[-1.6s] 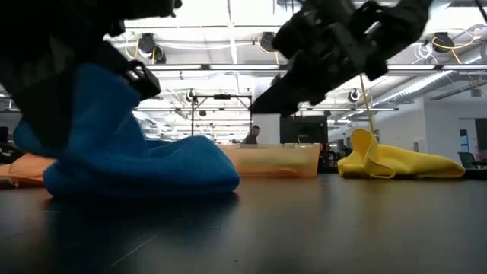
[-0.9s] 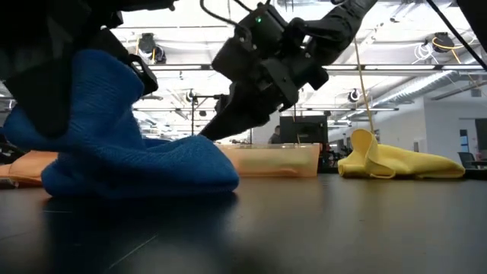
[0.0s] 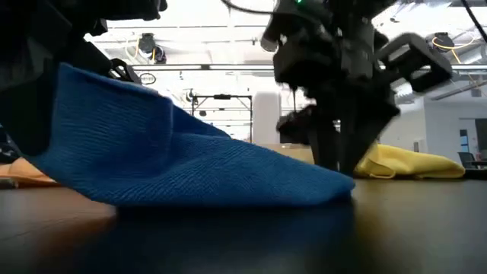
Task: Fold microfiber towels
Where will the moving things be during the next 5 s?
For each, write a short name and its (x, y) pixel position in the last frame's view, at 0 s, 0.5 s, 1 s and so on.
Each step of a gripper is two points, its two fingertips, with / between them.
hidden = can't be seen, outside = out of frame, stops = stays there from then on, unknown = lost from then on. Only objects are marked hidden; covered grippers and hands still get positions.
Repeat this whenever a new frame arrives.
blue microfiber towel: (164, 152) (195, 157) (226, 163) (223, 163) (209, 165) (197, 167) (194, 166) (191, 166) (200, 163) (221, 141) (256, 68)
left gripper: (37, 155)/(55, 151) (82, 150)/(97, 147) (128, 146)/(139, 142) (128, 150)/(139, 147) (96, 165)/(109, 160) (63, 180)/(76, 172) (62, 181)/(75, 173) (59, 181)/(73, 174) (70, 166)/(84, 160) (120, 82)/(131, 78) outside
right gripper: (329, 180)/(342, 180) (291, 145)/(301, 147) (254, 110)/(260, 115) (244, 127)/(251, 133) (228, 140)/(236, 147) (211, 139)/(217, 146) (210, 145)/(218, 150) (208, 146)/(216, 150) (211, 140)/(217, 146) (237, 83)/(243, 88) outside

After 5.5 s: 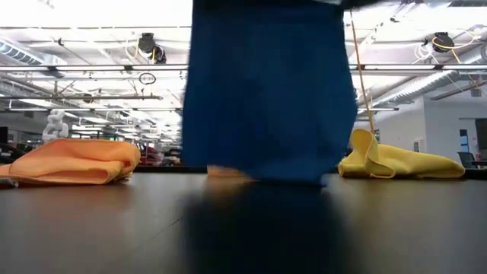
blue microfiber towel: (269, 90) (259, 139) (224, 161) (227, 162) (227, 163) (231, 161) (264, 118) (299, 53) (289, 98) (295, 161) (297, 163)
left gripper: (199, 8)/(207, 3) (175, 112)/(181, 105) (164, 126)/(172, 120) (174, 128)/(181, 120) (179, 127)/(186, 120) (176, 128)/(183, 121) outside outside (196, 8)/(205, 5) (210, 117)/(215, 111) (215, 143)/(219, 136)
right gripper: (336, 2)/(344, 8) (364, 102)/(385, 108) (341, 128)/(345, 133) (400, 167)/(444, 162) (402, 180)/(450, 184) (408, 188)/(429, 194) outside outside (380, 18)/(388, 23) (362, 100)/(367, 104) (351, 110)/(357, 114)

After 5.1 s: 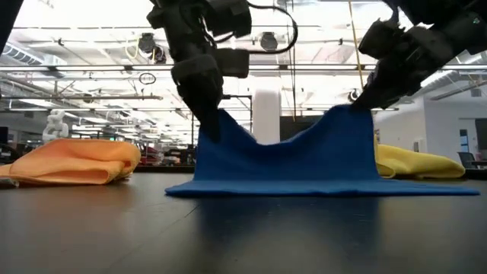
blue microfiber towel: (297, 161) (303, 158) (310, 169) (320, 184) (320, 184) (320, 184) (320, 184) (320, 184) (317, 182) (312, 173) (307, 165)
left gripper: (215, 142)/(220, 136) (211, 138)/(217, 132) (214, 150)/(221, 143) (233, 139)/(238, 134) (301, 88)/(307, 79) (301, 89)/(307, 79) (301, 92)/(307, 79) (301, 96)/(307, 80) (304, 100)/(309, 83) (308, 109)/(314, 94) (312, 118)/(320, 104)
right gripper: (349, 107)/(355, 111) (385, 97)/(393, 104) (428, 122)/(437, 128) (393, 131)/(399, 137) (367, 134)/(373, 139) (365, 138)/(370, 143) (366, 153)/(373, 157) (378, 170)/(386, 172) (375, 162)/(383, 166) (351, 140)/(359, 144) (328, 118)/(335, 122)

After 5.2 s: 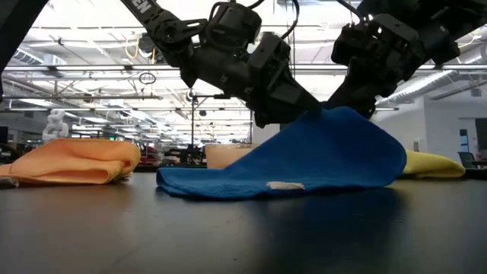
blue microfiber towel: (304, 161) (301, 157) (296, 156) (280, 150) (265, 145) (259, 148) (255, 147) (251, 145) (247, 143) stops
left gripper: (314, 122)/(322, 108) (315, 114)/(323, 101) (317, 110)/(323, 104) (309, 99)/(314, 95) (299, 91)/(303, 87) (294, 99)/(298, 95) (287, 93)/(291, 89) (280, 87)/(284, 83) (273, 83)/(278, 78) (266, 87)/(270, 83) (259, 91)/(263, 87)
right gripper: (318, 109)/(326, 113) (314, 100)/(322, 104) (314, 97)/(322, 102) (321, 102)/(328, 107) (328, 108)/(334, 114) (331, 116)/(336, 122) (327, 119)/(333, 125) (323, 122)/(329, 128) (320, 122)/(326, 128) (320, 110)/(326, 115) (320, 97)/(326, 102)

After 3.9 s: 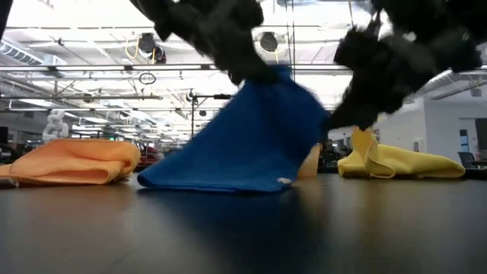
blue microfiber towel: (247, 143) (246, 144) (245, 144) (243, 145) (237, 154) (224, 166) (213, 172) (214, 175) (215, 177) (216, 175) (224, 167)
left gripper: (275, 82)/(279, 78) (267, 86)/(272, 82) (260, 90)/(265, 86) (253, 94)/(257, 91) (231, 121)/(237, 117) (194, 146)/(201, 142) (169, 158)/(185, 151) (199, 152)/(207, 147) (220, 149)/(224, 146) (212, 161)/(217, 158) (212, 159)/(218, 156)
right gripper: (320, 125)/(326, 131) (320, 112)/(326, 118) (320, 99)/(326, 105) (320, 87)/(326, 91) (297, 105)/(302, 112) (276, 135)/(283, 142) (269, 119)/(266, 138) (268, 145)/(273, 160) (267, 164)/(278, 175) (265, 158)/(273, 165) (267, 147)/(274, 152)

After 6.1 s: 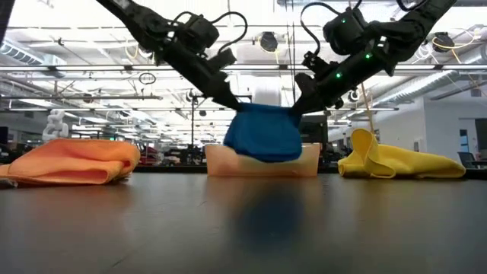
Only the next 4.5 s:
blue microfiber towel: (264, 132) (264, 137) (261, 148) (261, 154) (261, 160) stops
yellow microfiber towel: (396, 160) (396, 160) (396, 160) (396, 160) (396, 160) (397, 161) (397, 162) (388, 159) (338, 140) (308, 128)
left gripper: (238, 110)/(242, 107) (240, 124)/(243, 121) (240, 136)/(244, 132) (237, 90)/(242, 85) (232, 52)/(237, 45) (223, 49)/(226, 41) (214, 46)/(215, 36) (210, 43)/(209, 31) (223, 40)/(221, 27) (231, 38)/(229, 25)
right gripper: (289, 111)/(294, 115) (291, 122)/(296, 126) (293, 137)/(300, 142) (315, 121)/(321, 124) (335, 113)/(342, 114) (353, 131)/(361, 131) (371, 150)/(379, 149) (377, 151)/(385, 149) (336, 77)/(342, 82) (310, 33)/(317, 41)

